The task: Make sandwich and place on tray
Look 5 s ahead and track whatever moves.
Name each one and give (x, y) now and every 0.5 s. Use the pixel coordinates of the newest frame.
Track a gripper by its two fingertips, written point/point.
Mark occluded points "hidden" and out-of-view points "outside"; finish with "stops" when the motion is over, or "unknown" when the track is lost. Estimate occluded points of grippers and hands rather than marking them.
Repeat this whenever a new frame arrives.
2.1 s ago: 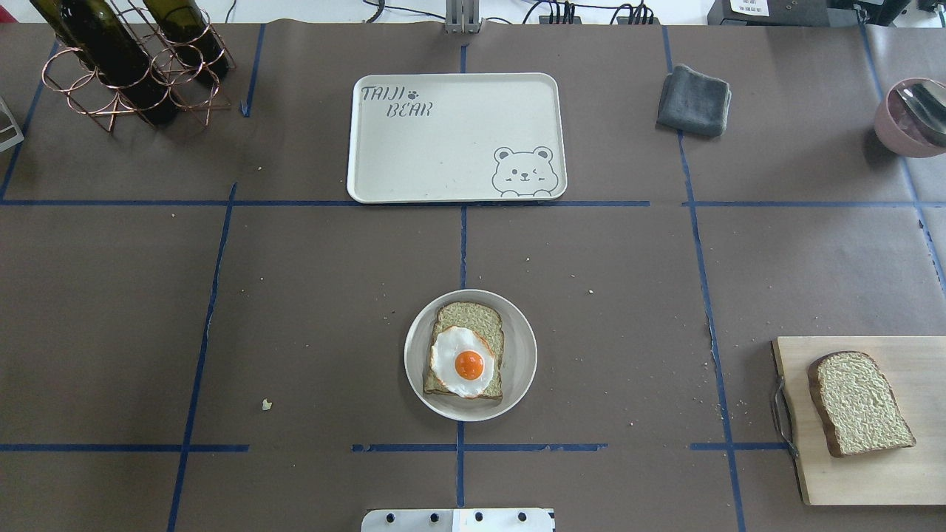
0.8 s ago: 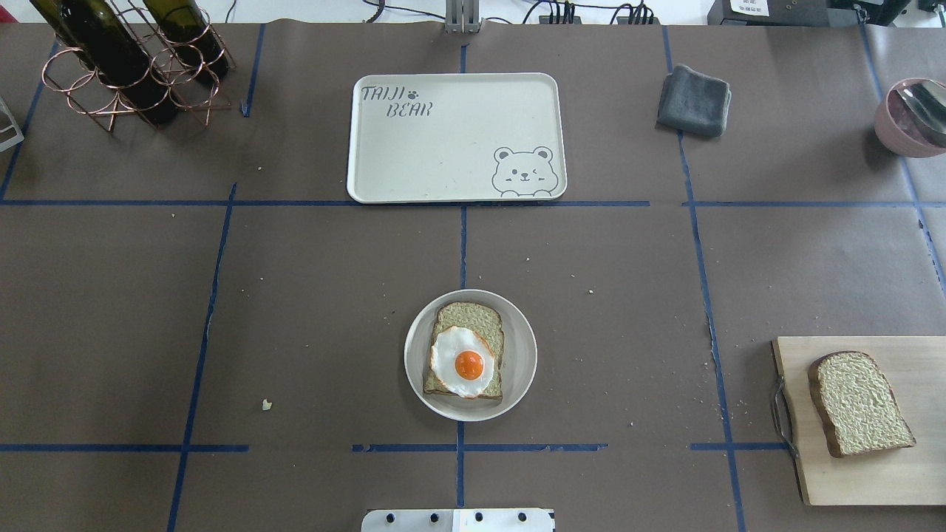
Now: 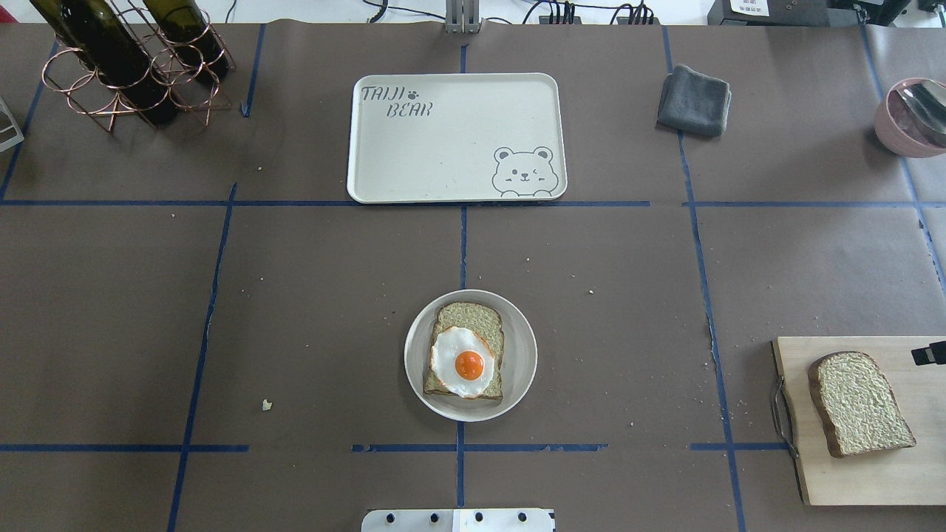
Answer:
plain bread slice: (860, 403) (860, 403) (860, 403) (862, 403) (861, 403) (854, 404) (838, 402) (745, 366) (626, 341) (529, 352) (457, 358)
robot's right gripper: (910, 364)/outside (879, 380)/(919, 376) (875, 393)/(910, 389) (875, 399)/(904, 396) (885, 399)/(889, 399) (880, 397)/(884, 396) (875, 402)/(877, 401) (802, 368)/(803, 369) (665, 333)/(667, 334) (531, 349)/(533, 350) (490, 361)/(493, 361)

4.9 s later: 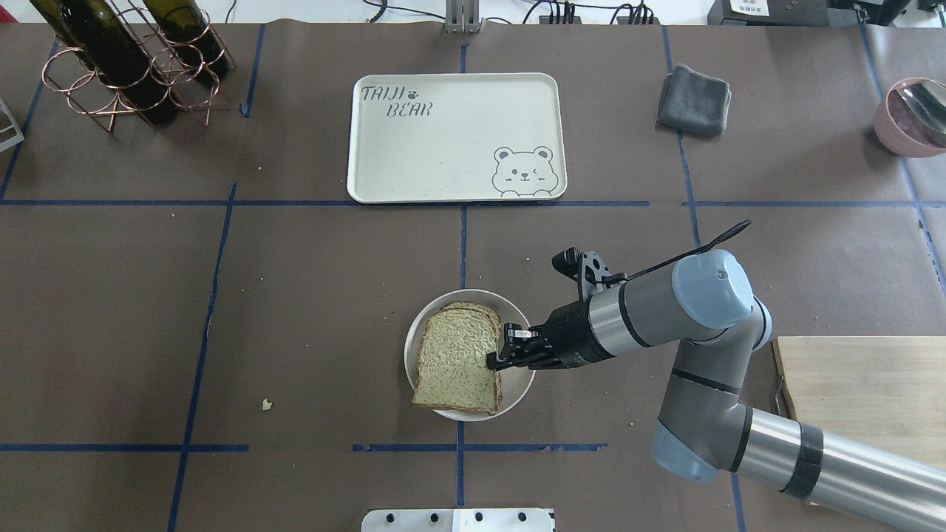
robot's left gripper: outside outside outside outside outside (143, 269)/(181, 263) (309, 329)/(338, 322) (364, 353)/(392, 346) (386, 375)/(408, 370) (402, 376)/(416, 373) (411, 373)/(420, 371)
robot's right gripper: (494, 361)/(497, 362) (491, 352)/(493, 353) (495, 351)/(498, 352) (493, 352)/(500, 355) (500, 312)/(538, 328) (614, 219)/(651, 247) (683, 191)/(719, 217) (681, 199)/(718, 223) stops

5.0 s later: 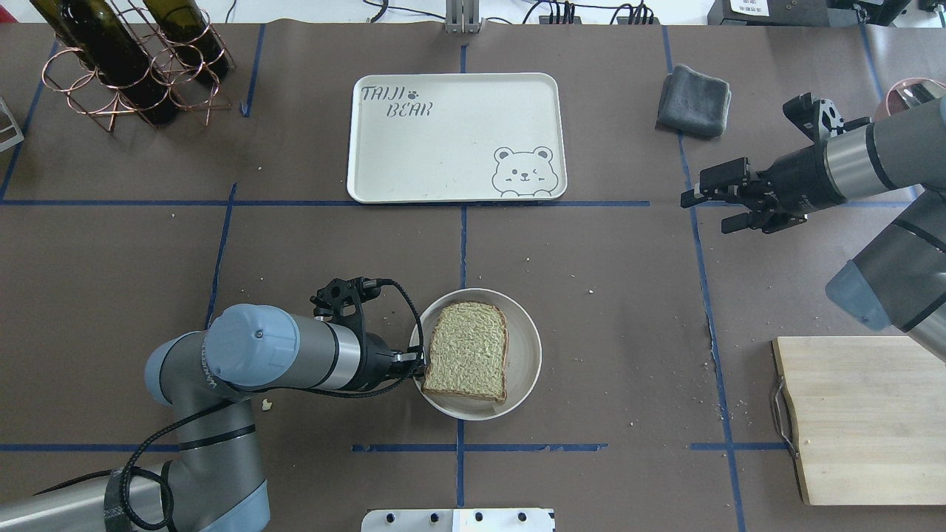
plain bread slice: (466, 352) (468, 353) (470, 349) (460, 236) (452, 142) (449, 111) (452, 113) (461, 126) stops
round white plate: (476, 355) (479, 355) (481, 350) (467, 240) (455, 149) (450, 118) (453, 119) (461, 132) stops
bread slice with egg topping: (469, 352) (471, 353) (472, 349) (462, 242) (453, 153) (450, 123) (453, 125) (462, 136) stops
fried egg: hidden hidden hidden hidden (455, 155) (452, 124) (455, 126) (464, 138) stops
robot's left gripper: (412, 373)/(420, 372) (412, 373)/(416, 372) (420, 352)/(422, 351) (409, 272)/(411, 270) (408, 184)/(410, 182) (406, 154)/(408, 151) (414, 160)/(416, 158) (414, 174)/(425, 160) (374, 200)/(389, 184) (240, 233)/(260, 224) outside/(3, 207)
robot's right gripper: (683, 203)/(720, 226) (684, 204)/(722, 228) (685, 205)/(723, 228) (687, 205)/(724, 229) (696, 212)/(733, 236) (699, 216)/(737, 239) (700, 216)/(737, 240) (701, 216)/(738, 240) (702, 215)/(739, 238) (742, 197)/(780, 217) (835, 180)/(880, 182)

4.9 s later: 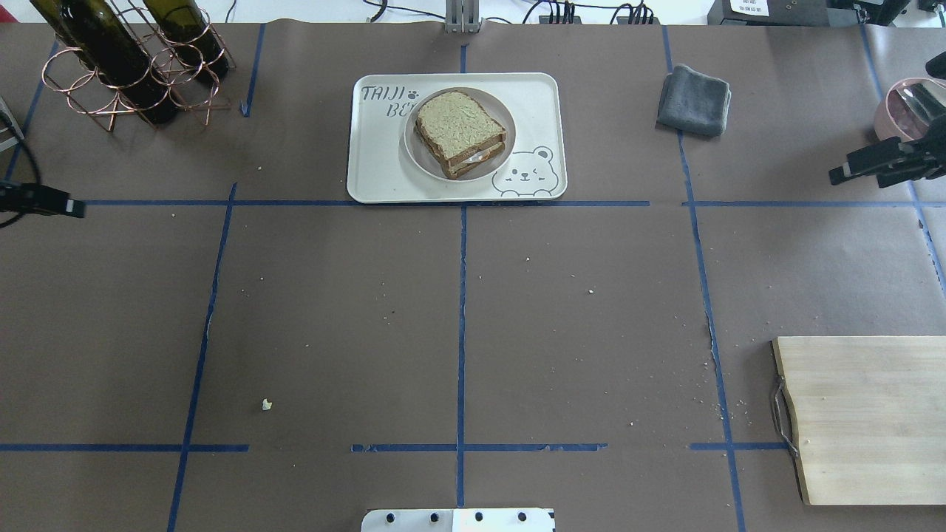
robot's left gripper: (42, 210)/(72, 212) outside outside outside outside outside outside outside stops
robot's right gripper: (805, 185)/(848, 193) (939, 168)/outside outside outside outside outside outside outside stops

